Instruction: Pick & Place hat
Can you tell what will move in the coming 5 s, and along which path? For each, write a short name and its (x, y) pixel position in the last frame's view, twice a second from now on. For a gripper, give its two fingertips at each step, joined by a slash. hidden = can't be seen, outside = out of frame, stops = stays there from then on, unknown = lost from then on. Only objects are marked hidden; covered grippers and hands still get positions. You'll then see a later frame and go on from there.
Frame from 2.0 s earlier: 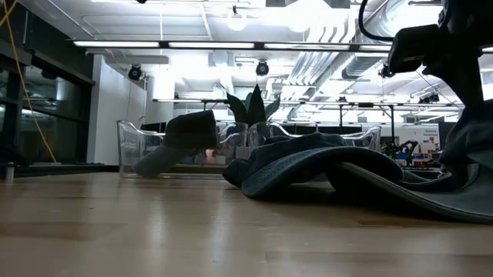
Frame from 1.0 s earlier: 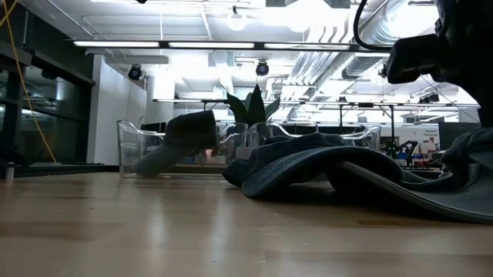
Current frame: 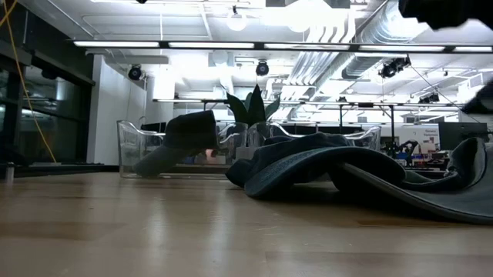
black baseball cap: (484, 100) (466, 58) (441, 88) (398, 88) (351, 77) (324, 89) (307, 109) (308, 128) (307, 139) stops
robot's right gripper: outside (486, 17)/(486, 17) (418, 48)/(418, 48) (375, 34)/(375, 34) (343, 34)/(343, 34) (311, 52)/(311, 52) (296, 68)/(296, 68) (301, 94)/(301, 94) (289, 109)/(289, 109) (302, 116)/(302, 116) (303, 117)/(301, 116)

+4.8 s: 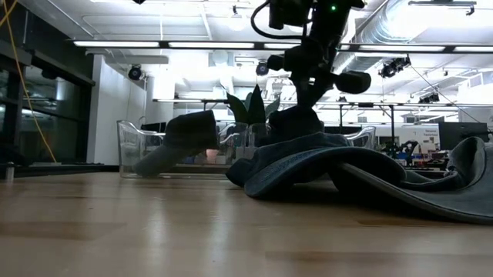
robot's left gripper: outside outside outside outside outside outside (178, 3)/outside (180, 2)/outside stops
robot's right gripper: (303, 116)/(302, 116) (301, 117)/(297, 115) (298, 116)/(296, 111) (280, 88)/(286, 92) (292, 91)/(299, 93) (316, 97)/(316, 97) (328, 117)/(328, 117) (309, 122)/(309, 122) (299, 149)/(299, 149) (304, 161)/(304, 161) (302, 137)/(302, 137)

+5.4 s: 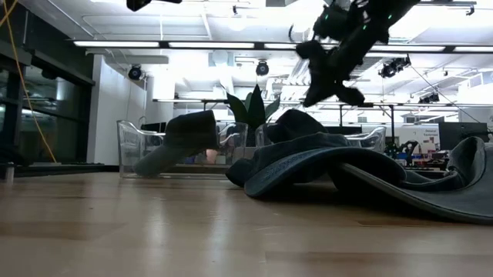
blue denim cap: (315, 165) (315, 165) (315, 165) (315, 165) (315, 165) (315, 165) (315, 165) (315, 165) (317, 165) (325, 165) (334, 165)
robot's left gripper: (181, 1)/outside (188, 9)/outside (203, 36)/(213, 3) (219, 42)/(230, 6) (226, 83)/(251, 49) (225, 130)/(248, 116) (223, 158)/(242, 153) (224, 169)/(240, 164) (232, 180)/(248, 175) (247, 186)/(262, 177) (251, 185)/(252, 184)
robot's right gripper: (303, 108)/(303, 108) (332, 76)/(332, 76) (376, 91)/(377, 91) (430, 102)/(435, 111) (426, 104)/(428, 113) (417, 97)/(417, 105) (412, 90)/(411, 99) (409, 90)/(408, 98) stops

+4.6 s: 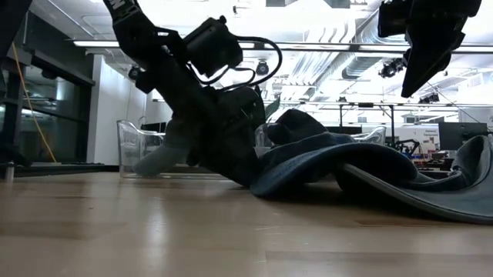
blue denim cap: (327, 165) (336, 165) (348, 125) (341, 110) (335, 95) (335, 83) (336, 78) (336, 77) (336, 78) (334, 79) (339, 71)
robot's left gripper: (248, 186)/(260, 178) (252, 177)/(252, 176) (272, 98)/(272, 97) (295, 39)/(295, 39) (298, 31)/(298, 30) (302, 27)/(302, 27) (308, 18)/(308, 18) (307, 20)/(308, 19) (307, 20)/(308, 19) (302, 17)/outside outside
robot's right gripper: (406, 88)/(404, 97) (406, 88)/(404, 97) (406, 86)/(405, 96) (359, 57)/(361, 74) (338, 37)/(335, 58) (334, 17)/(326, 48) (327, 16)/(316, 49) (327, 19)/(318, 44) (322, 33)/(322, 33) (319, 38)/(319, 38) (324, 31)/(324, 31)

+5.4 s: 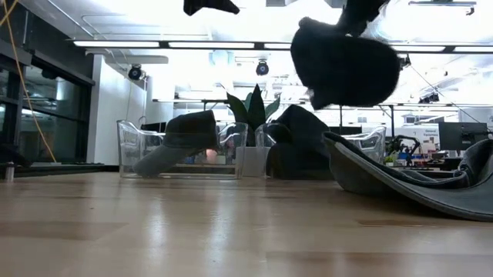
blue denim cap: (344, 65) (333, 84) (323, 103) (319, 118) (318, 130) (317, 140) (315, 141) (314, 136) stops
robot's left gripper: (238, 11)/outside (237, 13)/outside (237, 10)/outside (235, 9)/outside (236, 8)/outside (235, 8)/outside (235, 9)/outside (235, 8)/outside (227, 17)/outside (235, 51)/(243, 14) (270, 113)/(283, 68)
robot's right gripper: (328, 36)/(328, 36) (318, 68)/(318, 68) (307, 90)/(307, 90) (308, 105)/(308, 105) (321, 132)/(321, 132) (315, 140)/(315, 140) (316, 140)/(313, 138) (303, 119)/(297, 114) (328, 92)/(327, 97) (368, 60)/(374, 72) (391, 53)/(399, 69)

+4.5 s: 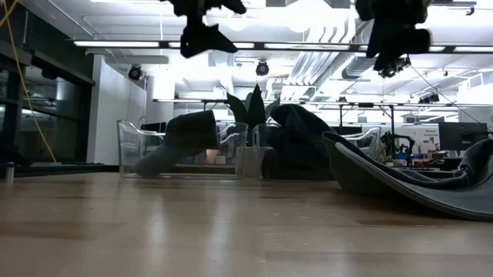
grey baseball cap: (424, 178) (424, 178) (424, 178) (424, 178) (424, 178) (424, 178) (421, 177) (417, 171) (352, 120) (281, 54) (259, 37)
robot's left gripper: (235, 51)/(243, 14) (270, 113)/(283, 68) (300, 157)/(331, 113) (336, 163)/(374, 123) (326, 174)/(369, 133) (338, 164)/(362, 141) (352, 177)/(374, 156) (357, 176)/(358, 174) (276, 98)/(277, 97) (220, 39)/(221, 39) (207, 16)/(208, 16)
robot's right gripper: (368, 60)/(374, 72) (391, 53)/(399, 69) (421, 67)/(424, 78) (422, 67)/(421, 77) (423, 67)/(421, 76) (419, 63)/(416, 74) (419, 62)/(417, 73) (419, 59)/(416, 71) (402, 2)/(393, 27) outside outside

